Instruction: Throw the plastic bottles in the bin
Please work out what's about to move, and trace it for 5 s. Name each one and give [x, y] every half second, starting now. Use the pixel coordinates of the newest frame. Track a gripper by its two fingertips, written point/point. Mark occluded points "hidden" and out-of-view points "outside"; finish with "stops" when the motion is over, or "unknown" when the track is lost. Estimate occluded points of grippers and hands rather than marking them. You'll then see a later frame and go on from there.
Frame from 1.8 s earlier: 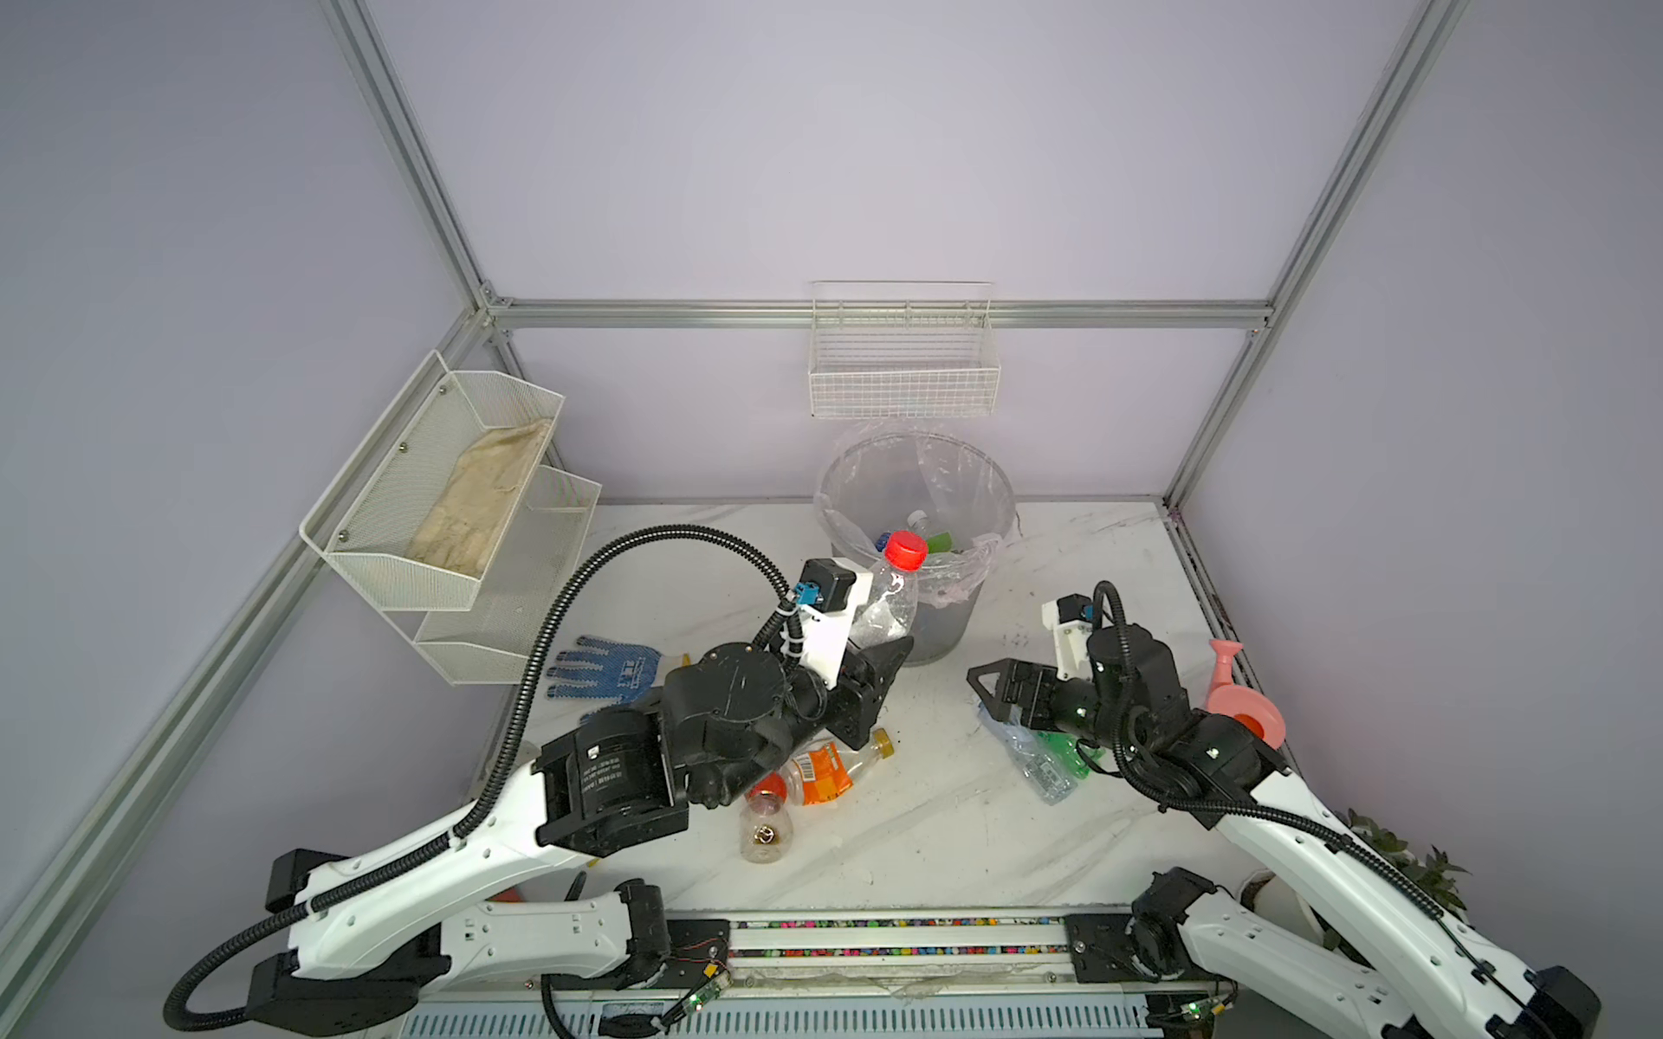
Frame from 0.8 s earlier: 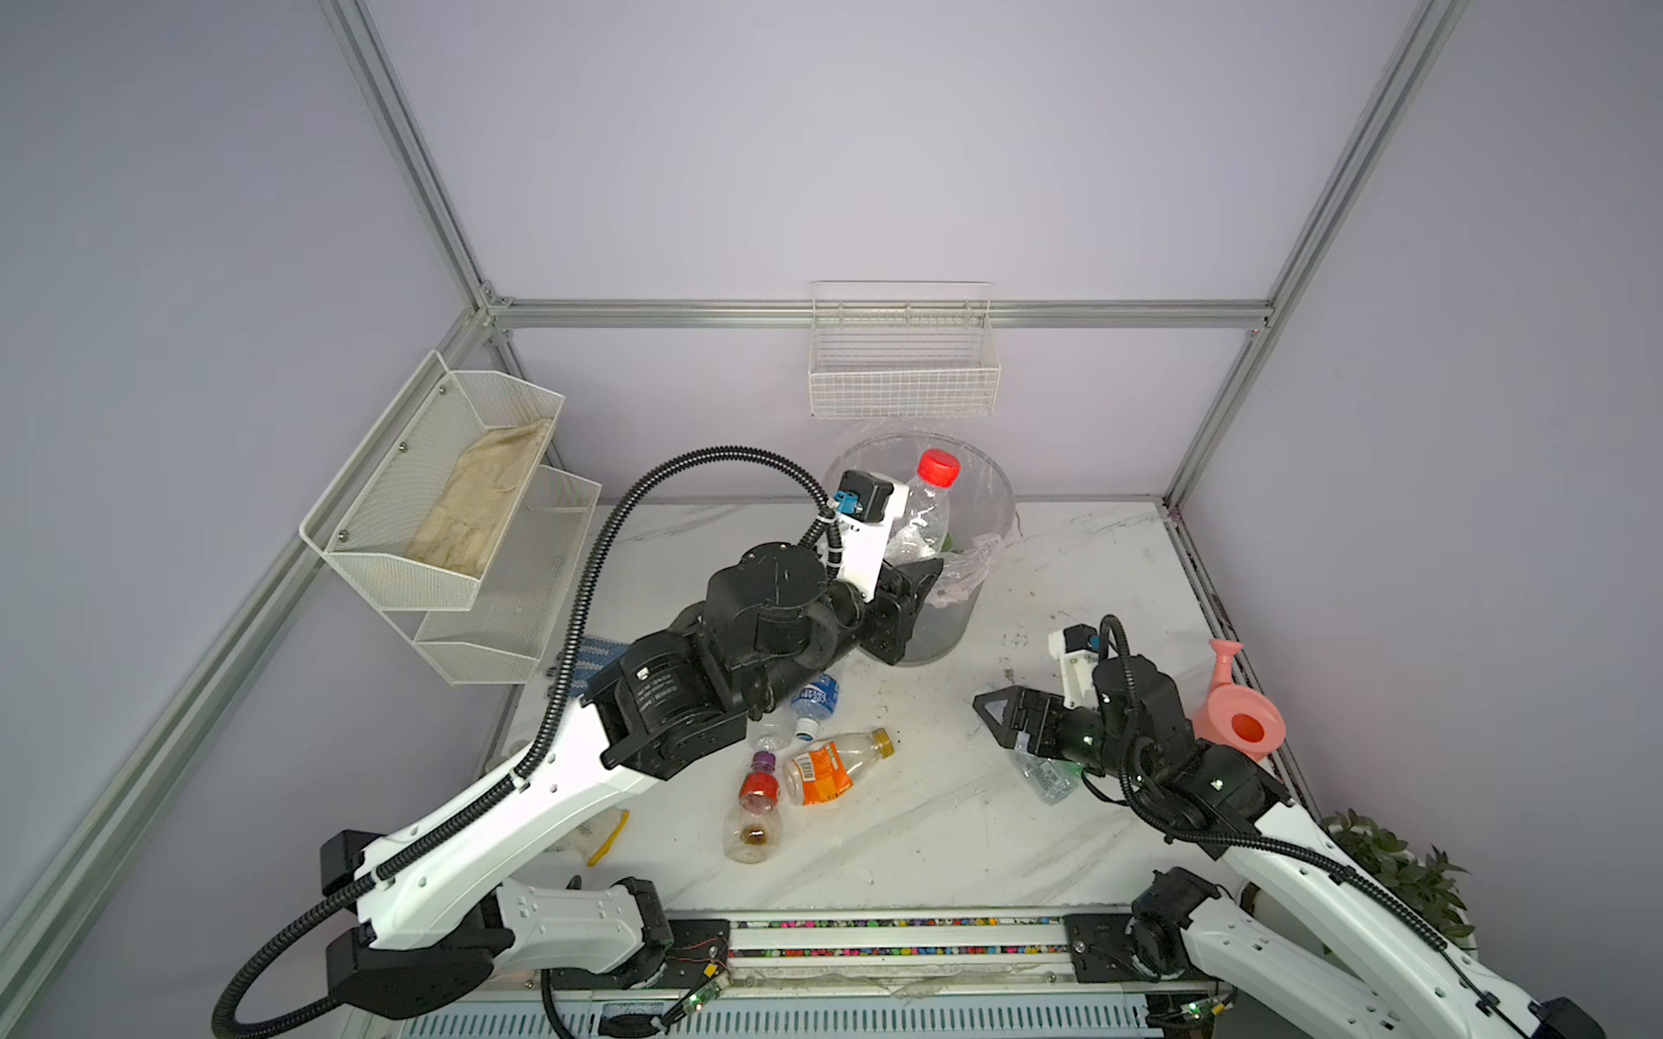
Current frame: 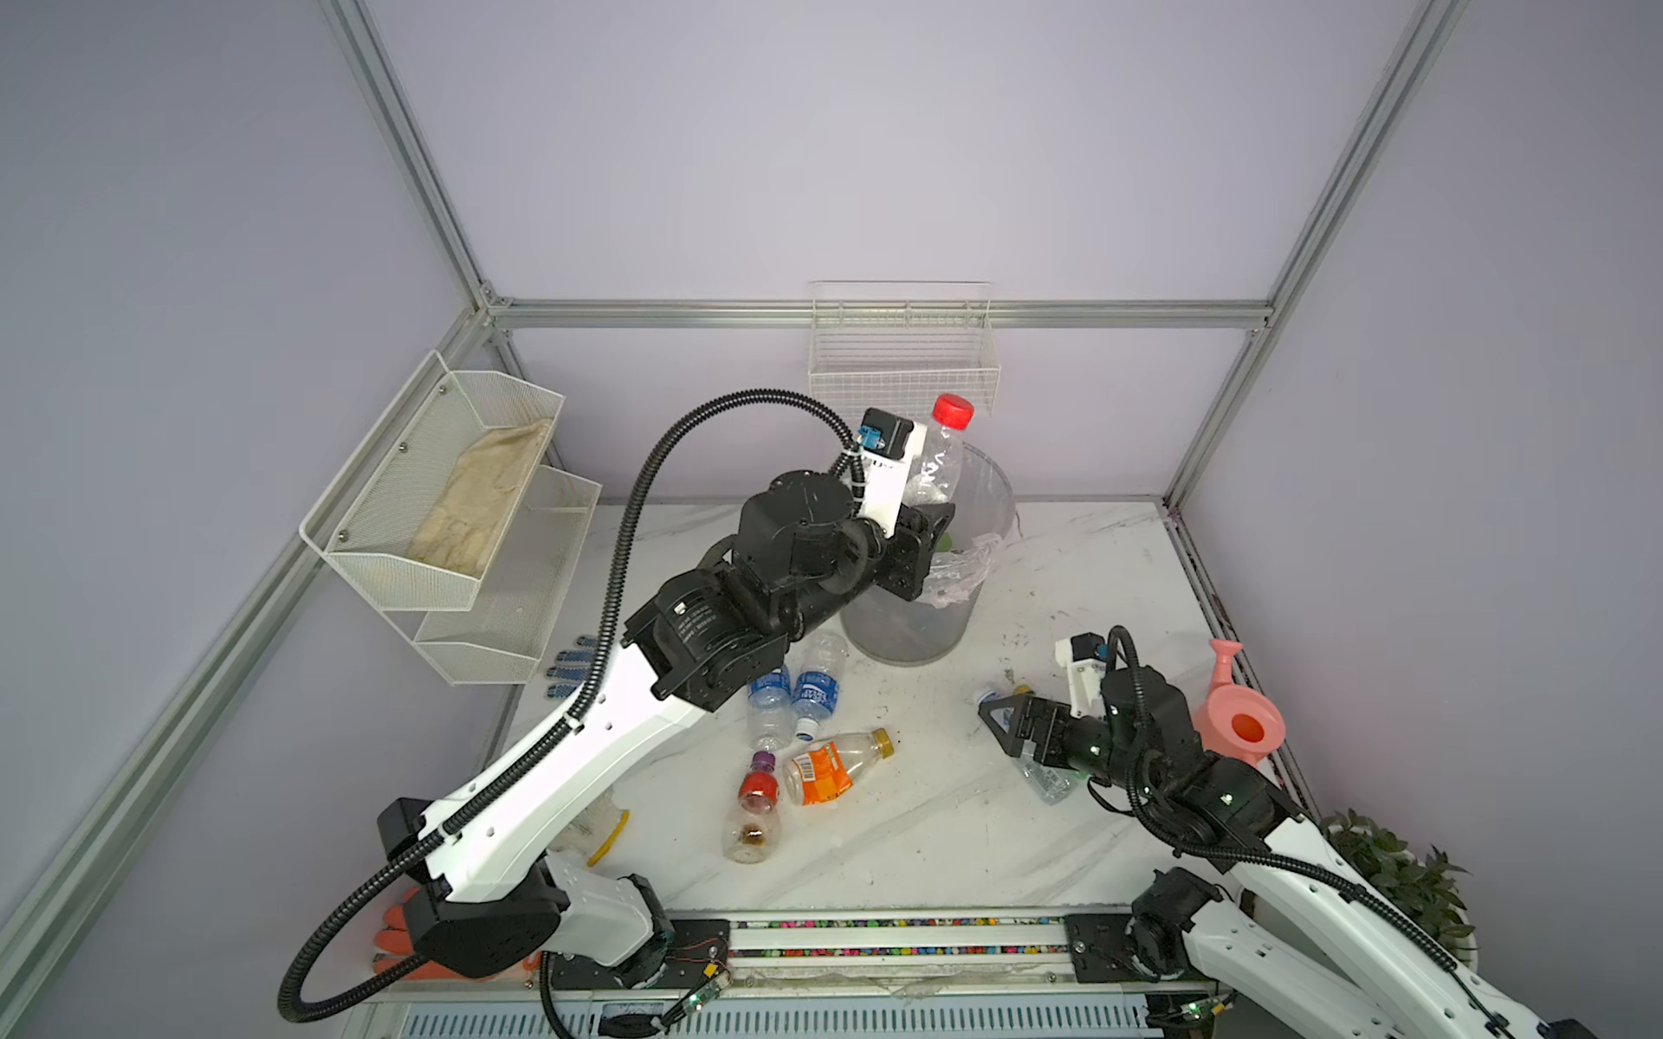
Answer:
clear bottle with red cap: [933, 473] [907, 447] [904, 525] stops
bluish clear bottle with white cap: [1026, 743] [1026, 743] [1026, 743] [1026, 743] [1026, 743] [1022, 742] [1010, 741] [998, 740] [971, 728] [915, 704] [859, 662]
robot's left gripper: [920, 494]/[950, 508] [891, 433]/[953, 446] [873, 441]/[952, 461] [864, 484]/[941, 507] [816, 537]/[892, 560] [776, 607]/[848, 626] [752, 646]/[823, 659] [739, 655]/[811, 666] [736, 662]/[806, 672] [731, 681]/[799, 687] [727, 690]/[794, 694]
robot's right gripper: [981, 709]/[1030, 719] [987, 713]/[1035, 723] [1004, 716]/[1060, 734] [1016, 721]/[1078, 746] [1006, 715]/[1071, 736] [996, 721]/[1059, 736] [971, 749]/[1031, 753] [952, 762]/[998, 761] [949, 757]/[978, 756] [896, 744]/[925, 740] [830, 724]/[860, 715]

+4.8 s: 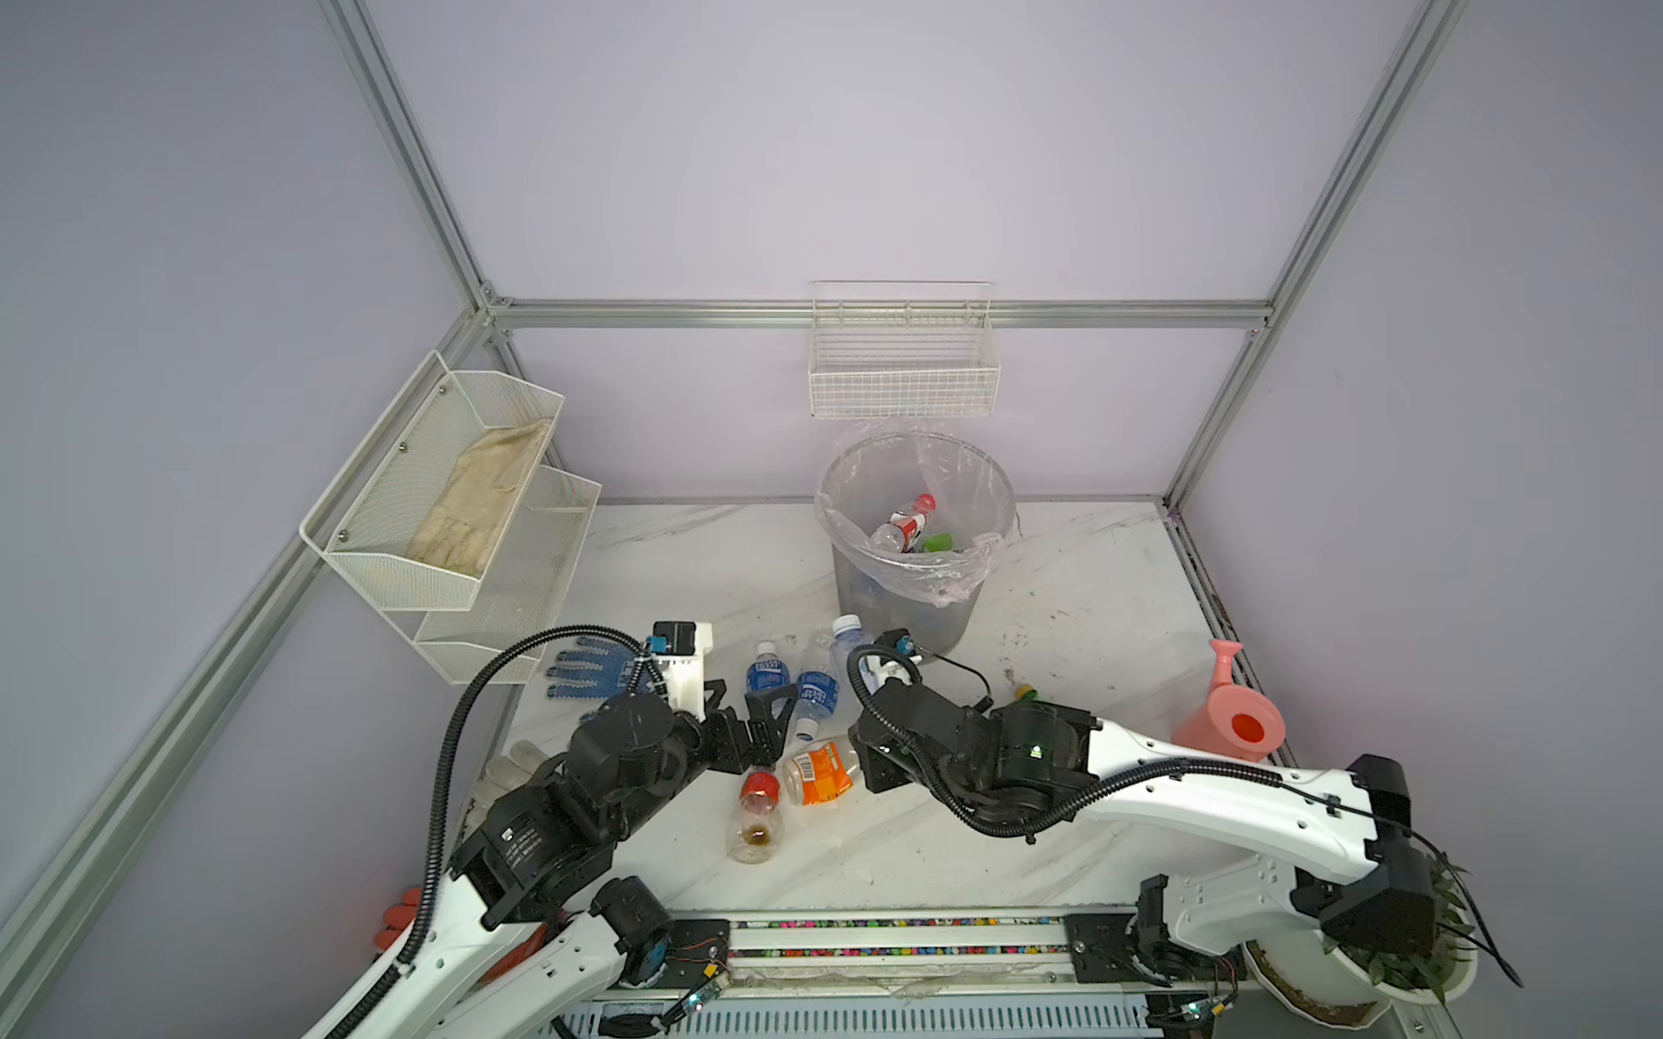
bluish clear bottle with white cap: [868, 688] [846, 622] [834, 551] [863, 483] [915, 431] [934, 409] [923, 468] [933, 535] stops
robot's left gripper: [729, 685]/[797, 690] [728, 703]/[794, 705] [734, 721]/[797, 719] [740, 735]/[802, 732] [745, 737]/[806, 734] [746, 739]/[807, 736] [751, 745]/[811, 743] [758, 751]/[819, 749] [760, 752]/[821, 752] [773, 765]/[836, 768] [740, 778]/[808, 773]
robot's right gripper: [851, 734]/[881, 727] [813, 683]/[846, 672] [811, 605]/[847, 593] [836, 544]/[875, 532] [882, 495]/[922, 489] [906, 443]/[942, 441] [894, 473]/[965, 469] [935, 459]/[1013, 457] [936, 486]/[1012, 483] [959, 519]/[1035, 517] [970, 566]/[1044, 565]

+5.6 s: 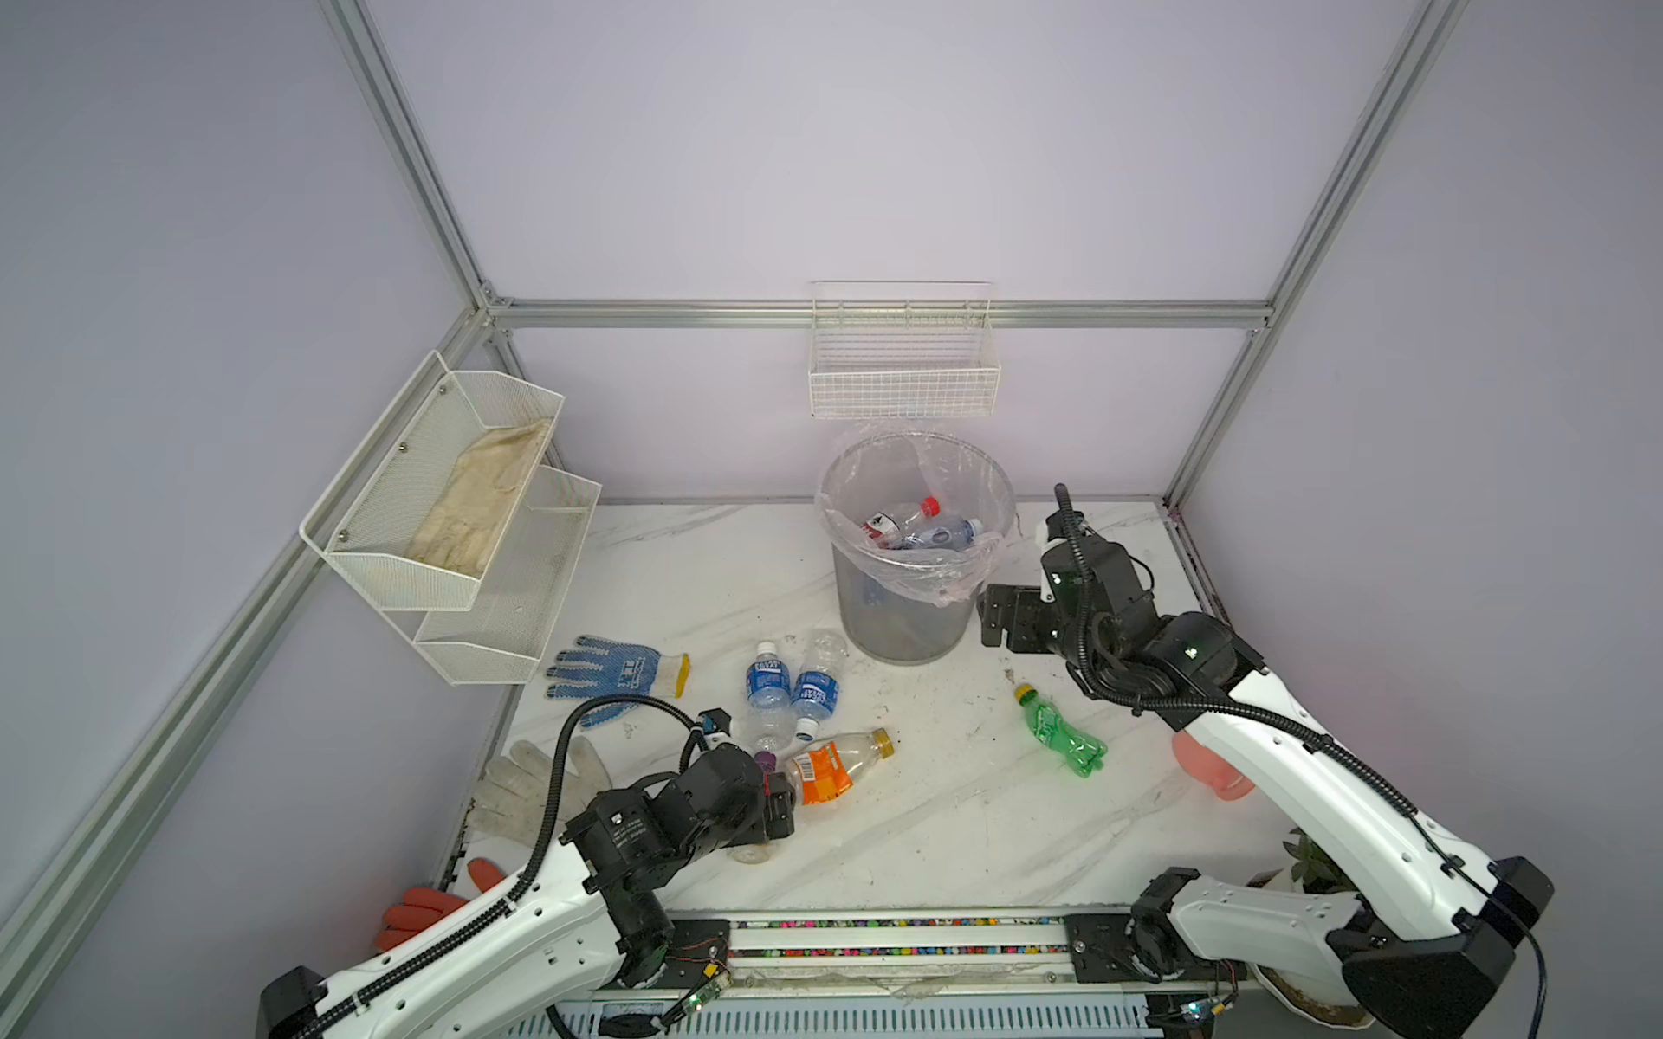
red-label bottle with purple cap: [756, 808] [756, 808] [756, 808] [756, 808] [756, 808] [761, 796] [772, 763] [791, 704] [814, 639] [834, 579] [854, 545]
robot's left gripper: [724, 807]/[793, 796] [723, 824]/[788, 811] [736, 830]/[784, 820] [743, 828]/[781, 819] [742, 831]/[780, 824] [743, 819]/[783, 815] [755, 786]/[796, 783] [771, 725]/[815, 727] [790, 652]/[838, 659] [806, 592]/[856, 605] [825, 555]/[876, 572]
robot's right gripper: [979, 601]/[1051, 604] [981, 618]/[1052, 622] [982, 630]/[1052, 635] [985, 640]/[1054, 646] [987, 651]/[1055, 658] [990, 666]/[1057, 673] [992, 677]/[1059, 685] [994, 691]/[1061, 700] stops

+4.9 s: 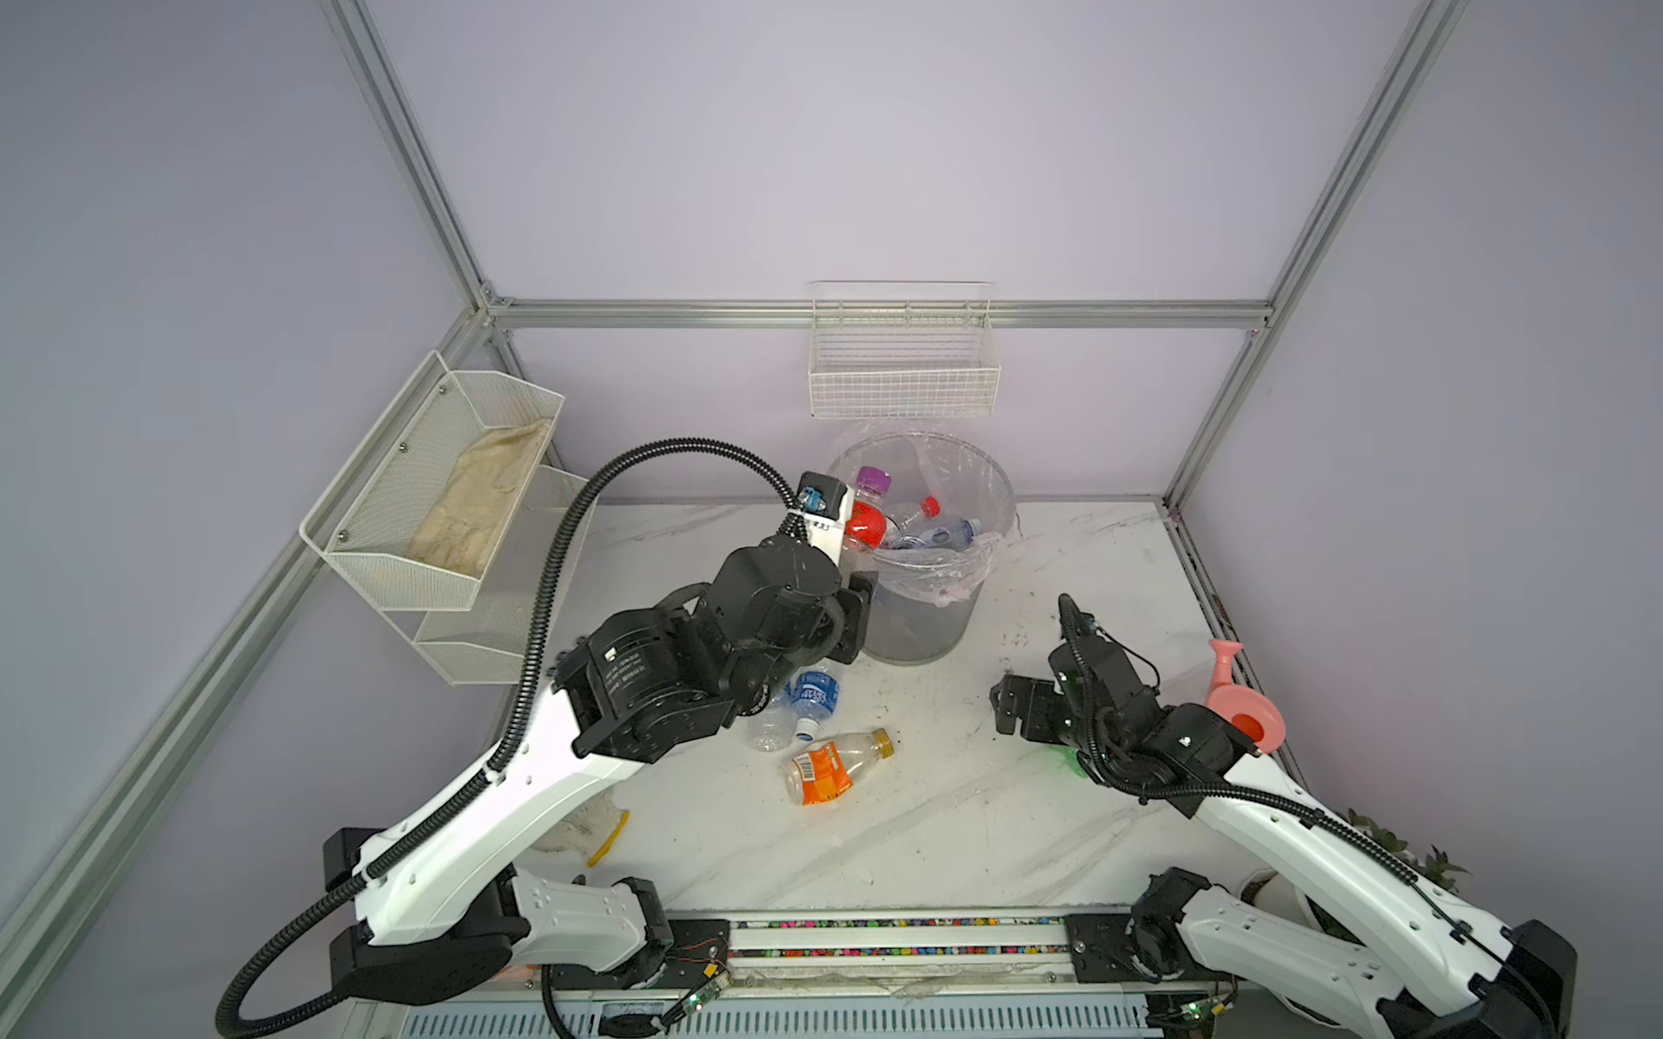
red-label bottle with purple cap: [852, 553] [859, 514] [829, 473] [838, 463] [898, 458] [906, 447] [902, 494] stops
robot's left gripper: [822, 561]/[873, 578] [838, 526]/[890, 548] [803, 476]/[858, 504] [818, 471]/[872, 502] [876, 467]/[929, 497] [881, 412]/[940, 431] [856, 418]/[940, 444] [843, 482]/[924, 509] [793, 553]/[871, 576] [762, 621]/[835, 638] [745, 650]/[817, 662]
robot's right gripper: [993, 693]/[1058, 702] [993, 692]/[1058, 702] [993, 691]/[1058, 701] [993, 692]/[1058, 701] [992, 693]/[1057, 702] [992, 692]/[1057, 701] [993, 690]/[1058, 699] [1027, 680]/[1097, 703] [1037, 699]/[1108, 726] [1020, 711]/[1088, 734] [1003, 729]/[1062, 751]

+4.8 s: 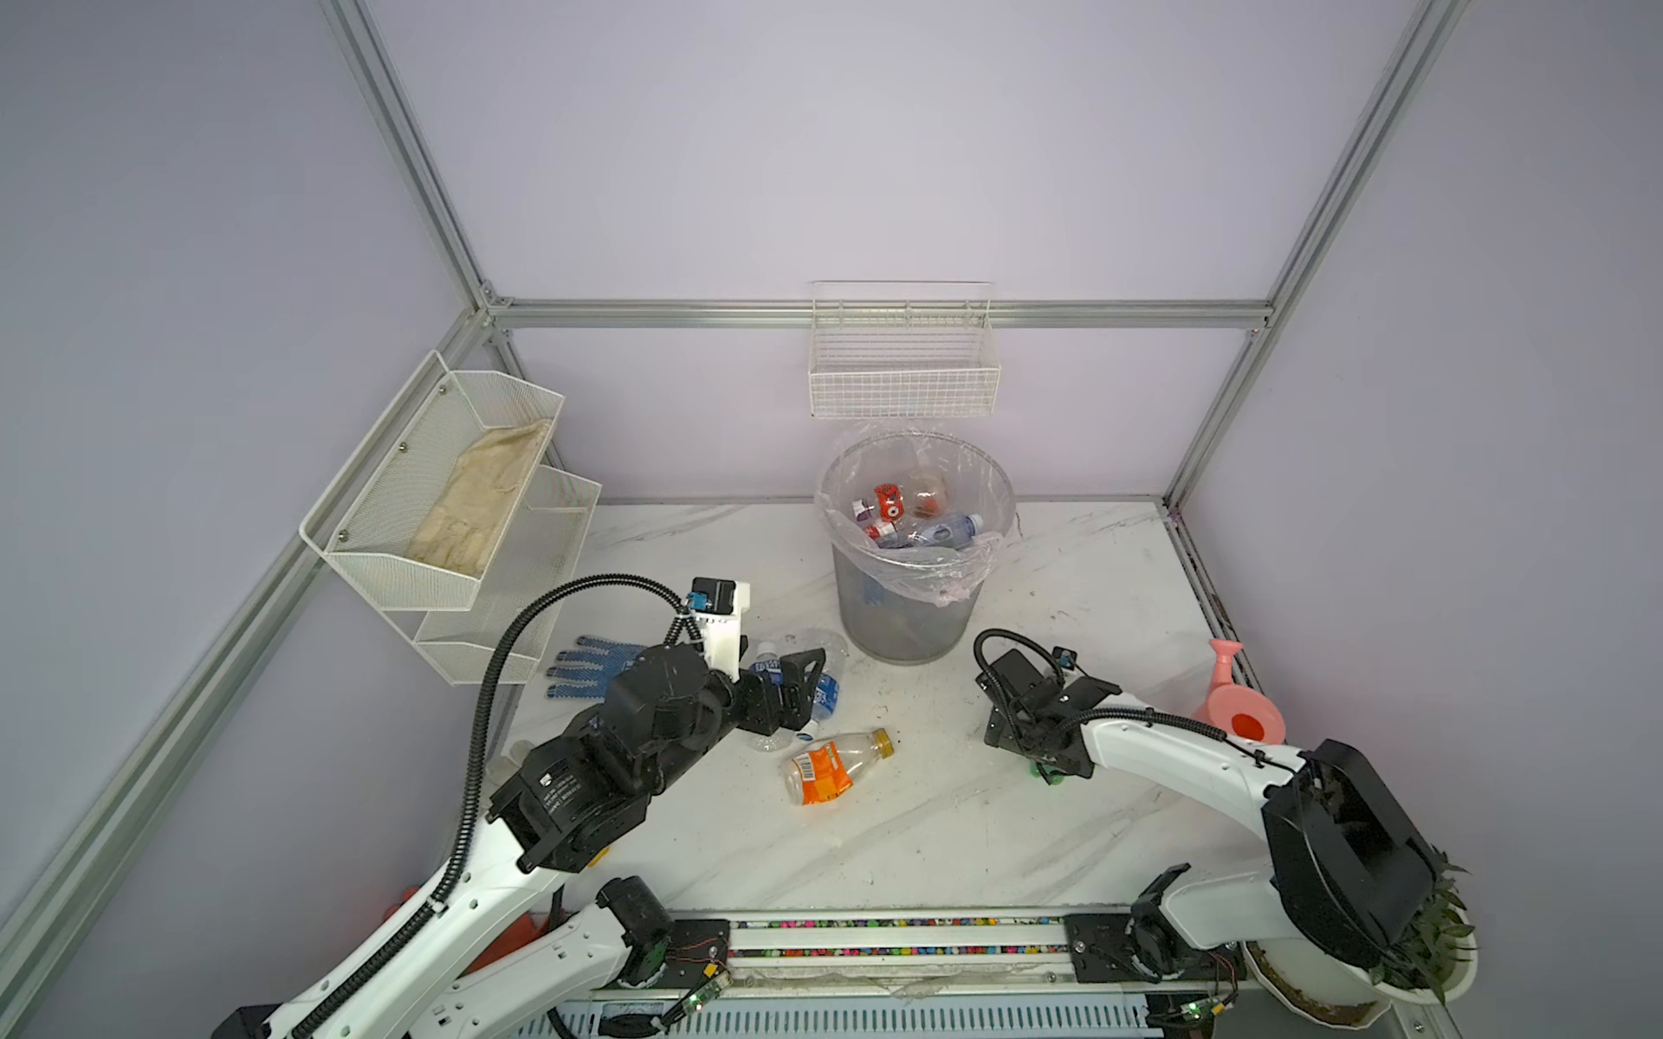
green bottle with yellow cap: [1047, 735] hidden hidden [1029, 670] [992, 620] [939, 561] [944, 511] [987, 468] [990, 457] [970, 475] [940, 509]
robot's left gripper: [750, 641]/[822, 654] [741, 661]/[812, 671] [739, 665]/[809, 674] [733, 699]/[800, 703] [742, 744]/[804, 741] [750, 780]/[811, 775] [756, 792]/[818, 788] [766, 794]/[828, 792] [770, 796]/[833, 795] stops
robot's right gripper: [1008, 725]/[1073, 747] [1015, 737]/[1055, 754] [1018, 733]/[1051, 749] [990, 701]/[1024, 711] [933, 644]/[972, 644] [869, 605]/[915, 596] [871, 542]/[922, 532] [920, 509]/[973, 502] [920, 503]/[973, 495] [929, 457]/[981, 453] [921, 431]/[966, 429]

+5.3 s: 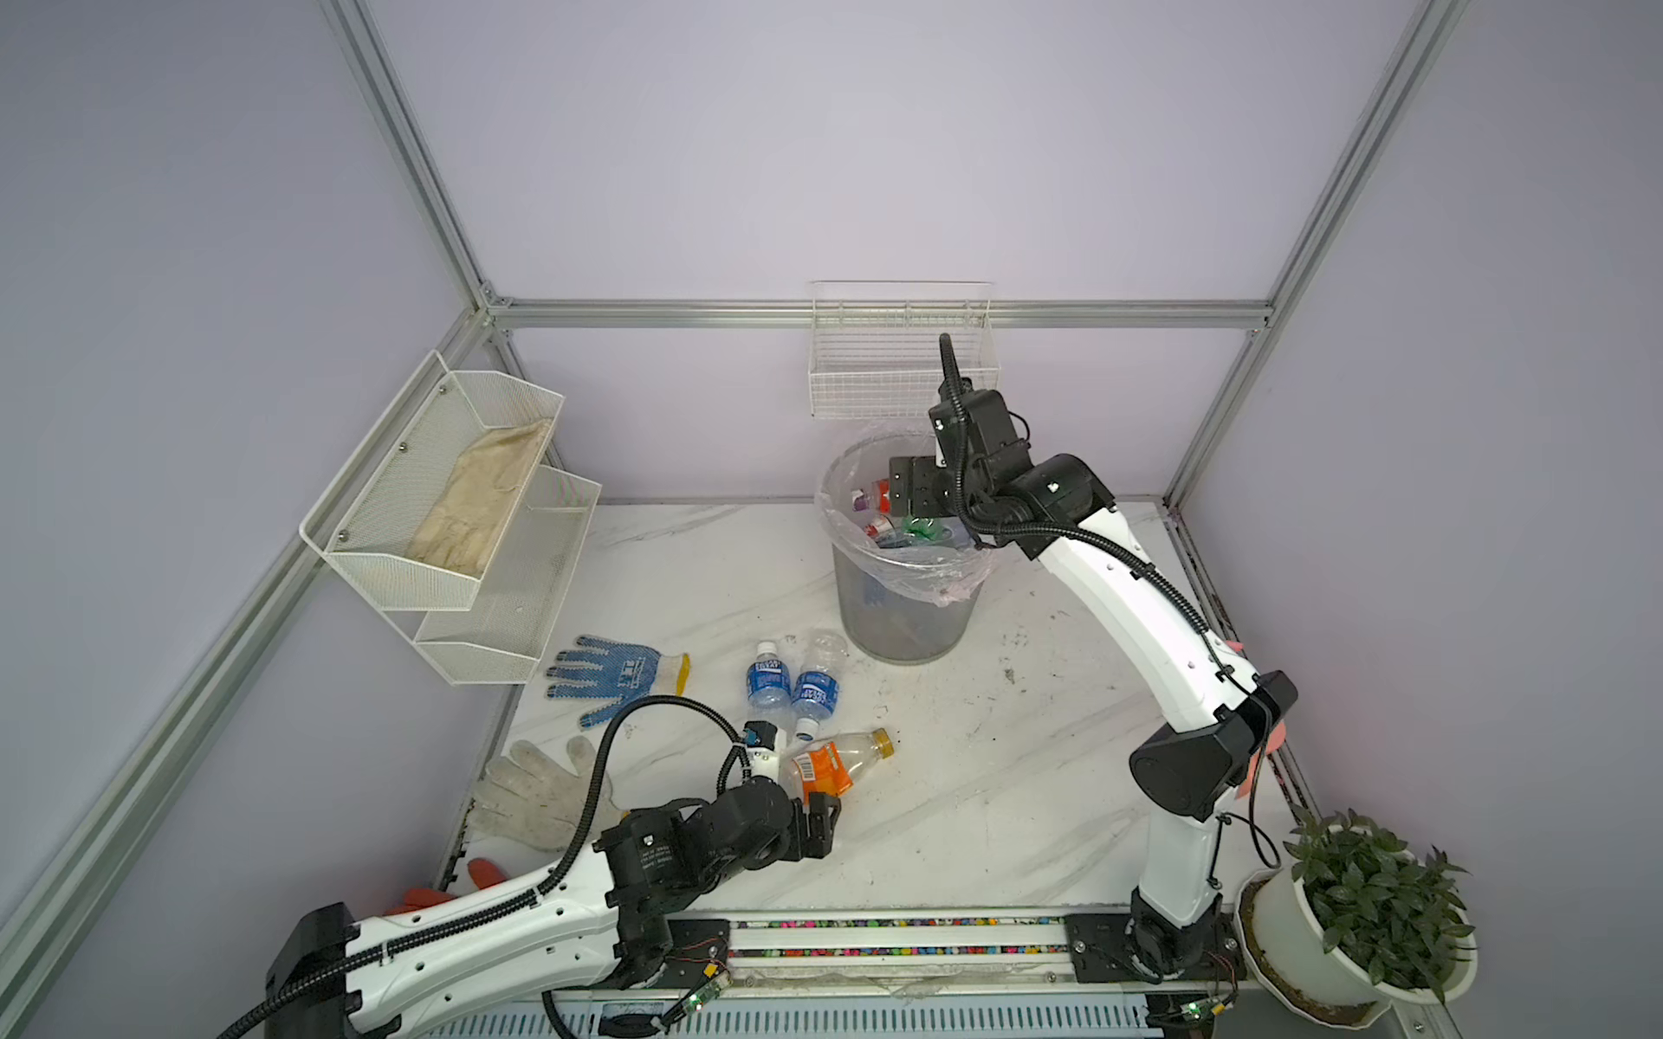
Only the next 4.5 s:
robot's left gripper: [774, 801]/[839, 804] [773, 801]/[838, 806] [786, 777]/[854, 796] [814, 733]/[878, 770] [822, 726]/[881, 765] [831, 731]/[887, 769] [836, 744]/[886, 779] [855, 749]/[880, 765] [854, 749]/[877, 765] [855, 722]/[880, 739]
robot's right gripper: [892, 479]/[963, 474] [935, 462]/[1012, 461] [958, 535]/[1032, 531] [969, 580]/[1040, 576] [976, 621]/[1043, 620] [981, 638]/[1047, 640] [984, 649]/[1049, 652] stops

